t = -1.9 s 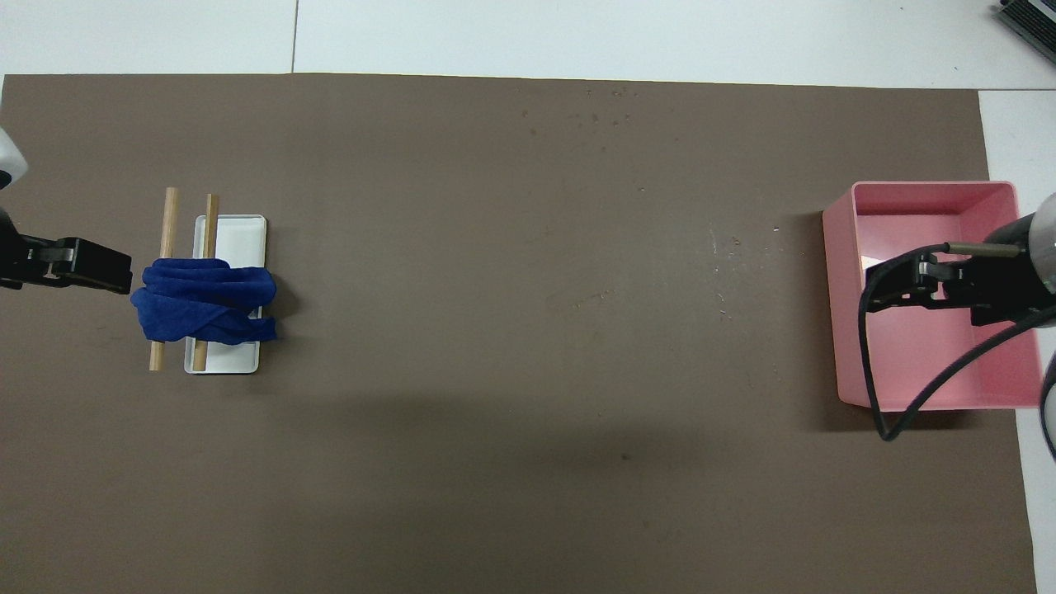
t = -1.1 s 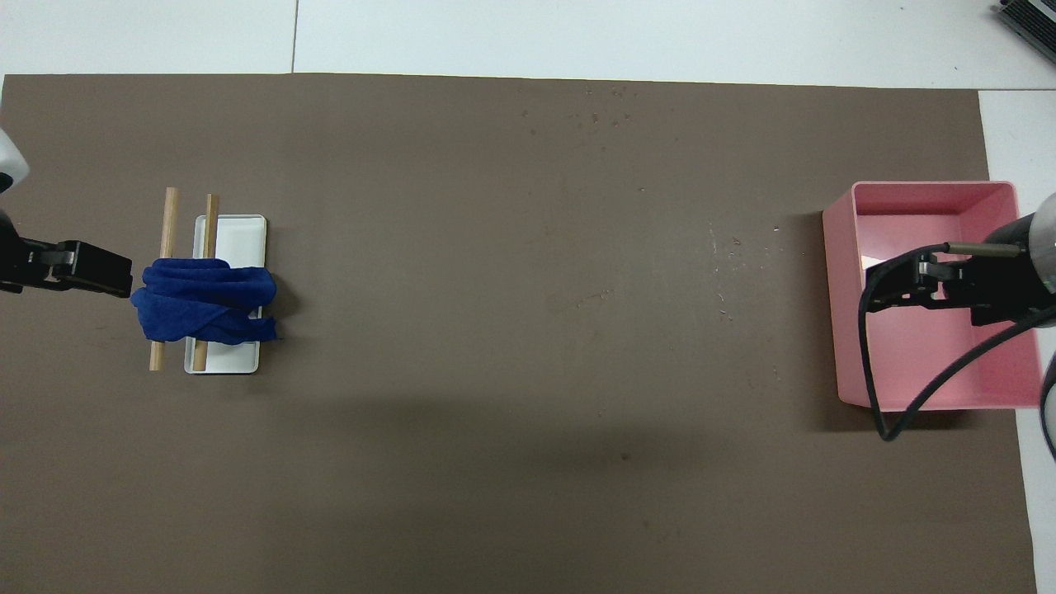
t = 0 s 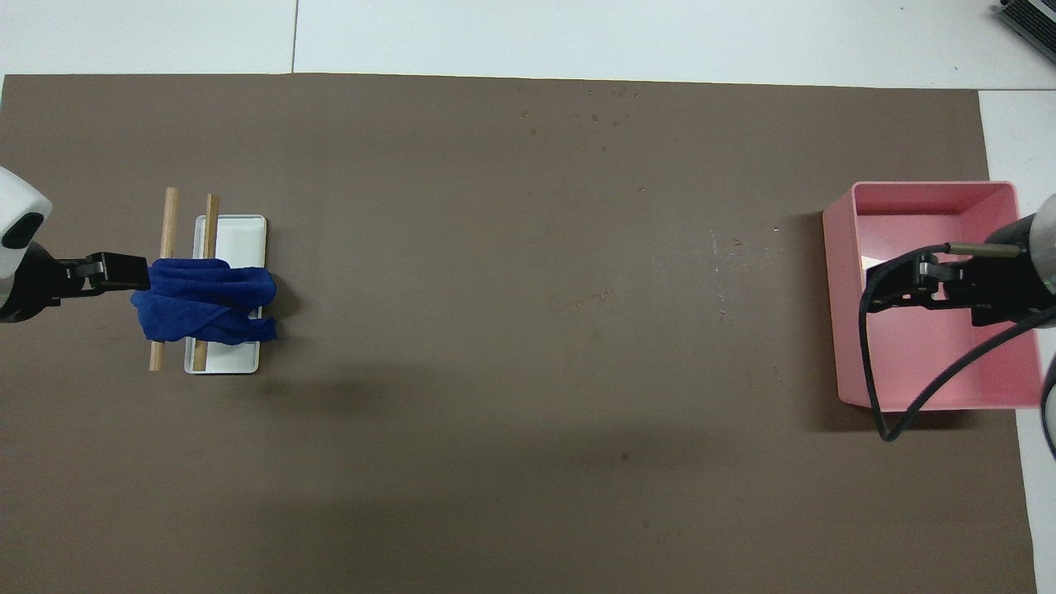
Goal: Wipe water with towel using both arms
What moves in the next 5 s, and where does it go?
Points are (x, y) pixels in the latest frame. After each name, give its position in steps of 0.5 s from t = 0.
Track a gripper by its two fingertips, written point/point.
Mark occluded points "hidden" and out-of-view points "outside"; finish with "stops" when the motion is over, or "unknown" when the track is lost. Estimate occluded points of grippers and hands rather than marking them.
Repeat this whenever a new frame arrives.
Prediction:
robot's left gripper: (137, 275)/(52, 292) (163, 268)/(112, 328) (153, 253)/(134, 321) (160, 237)/(155, 303) (161, 241)/(158, 300) (165, 262)/(165, 264) (175, 255)/(175, 257) (171, 243)/(170, 248) (183, 230)/(167, 292) (181, 243)/(161, 310) (173, 239)/(155, 305)
robot's right gripper: (972, 315)/(873, 302) (972, 315)/(873, 302) (972, 315)/(873, 302) (972, 315)/(873, 302) (972, 316)/(873, 303) (972, 315)/(873, 303) (966, 317)/(869, 300) (959, 319)/(863, 297) (955, 320)/(858, 298) stops

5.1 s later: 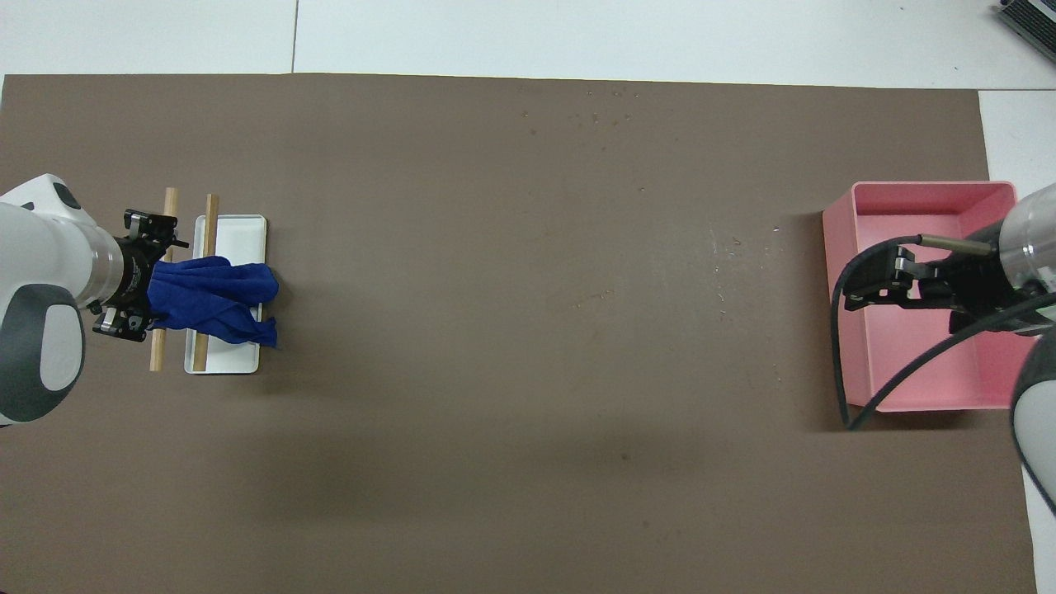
blue towel: (208, 300) (210, 300) (211, 300) (214, 299) (198, 296) (252, 267) (370, 266) (481, 268) (538, 283) (548, 284) (548, 282)
robot's left gripper: (175, 241)/(157, 306) (177, 242)/(160, 306) (186, 254)/(164, 313) (180, 270)/(177, 278) (159, 251)/(159, 251) (243, 226)/(243, 226) (374, 232)/(374, 232) (454, 236)/(454, 236) (525, 267)/(525, 267) (530, 268)/(530, 268) (523, 257)/(523, 257)
robot's right gripper: (950, 322)/(852, 300) (942, 323)/(845, 303) (941, 325)/(844, 304) (941, 326)/(843, 305) (939, 324)/(842, 303) (857, 317)/(781, 267) (695, 304)/(669, 207) (581, 314)/(578, 217) (538, 316)/(537, 222) (526, 305)/(525, 248) (527, 285)/(526, 264)

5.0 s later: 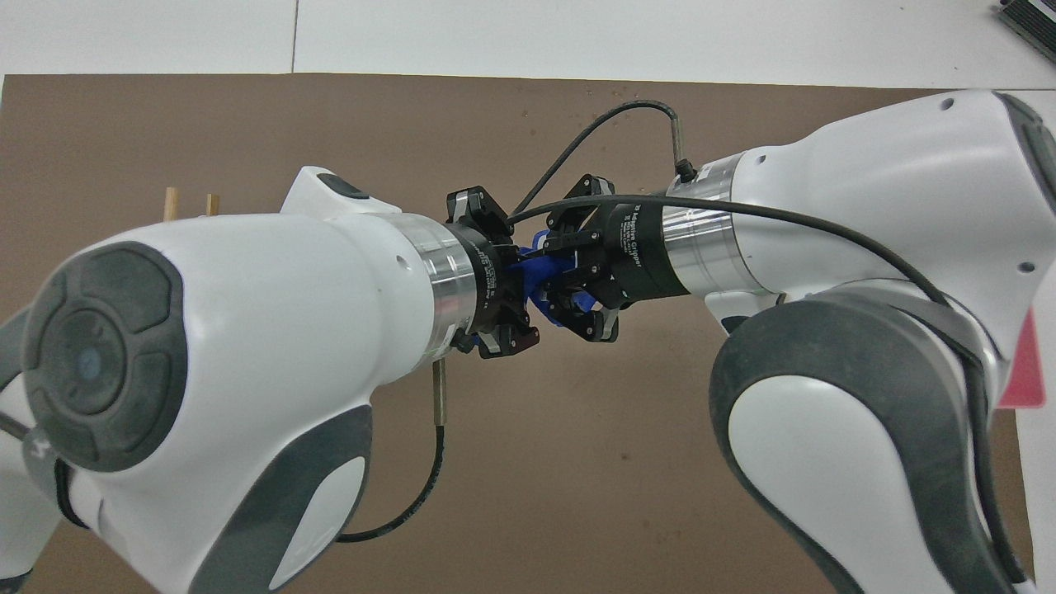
blue towel: (548, 282) (548, 282) (549, 277) (537, 285) (599, 250) (632, 195) (642, 193) (640, 214) (646, 254) (648, 331) (658, 384)
robot's left gripper: (522, 257)/(522, 257) (525, 256)/(527, 270) (508, 233)/(523, 311) (423, 189)/(442, 285) (282, 171)/(277, 265) (207, 212)/(161, 292) (150, 247)/(68, 293) (128, 254)/(32, 273) (136, 261)/(44, 279) (141, 270)/(49, 287) (142, 275)/(50, 281)
robot's right gripper: (526, 285)/(526, 264) (529, 283)/(529, 263) (540, 277)/(540, 257) (556, 277)/(555, 257) (619, 240)/(616, 222) (649, 180)/(643, 166) (659, 182)/(653, 170) (650, 235)/(644, 225) (656, 283)/(649, 274) (660, 375)/(651, 366) (681, 458)/(670, 450)

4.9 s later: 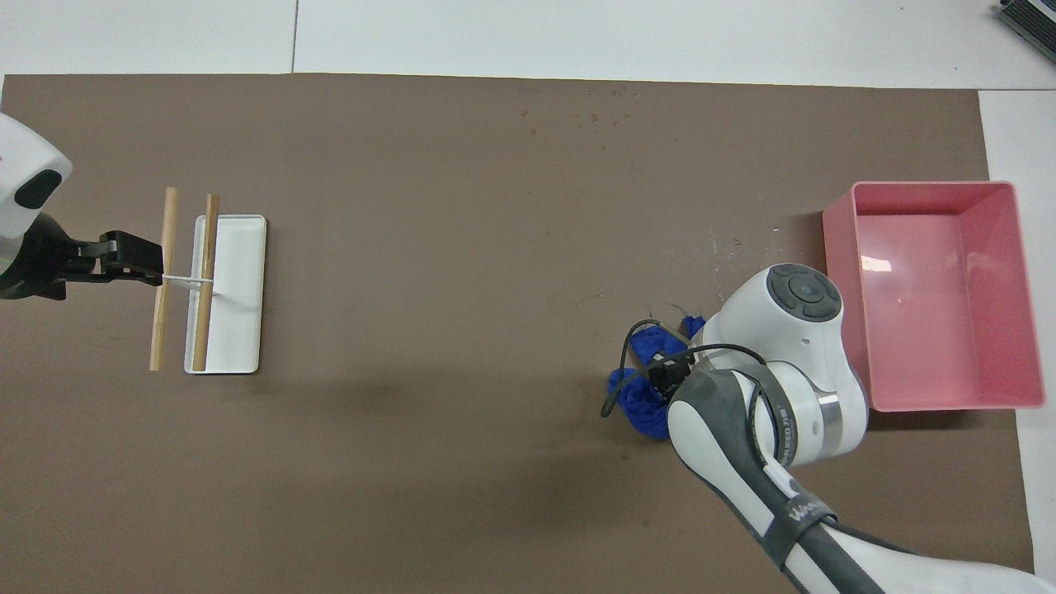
blue towel: (652, 381) (686, 398) (762, 342) (901, 331) (955, 338) (944, 342) (927, 343) stops
robot's right gripper: (681, 448)/(670, 440) (701, 423)/(690, 414) (832, 334)/(820, 323) (961, 332)/(945, 325) (1000, 340)/(985, 337) (962, 356)/(950, 354) (1018, 336)/(959, 328) (1010, 299)/(926, 291) (1007, 280)/(916, 270) (1013, 277)/(916, 270) outside/(959, 284)

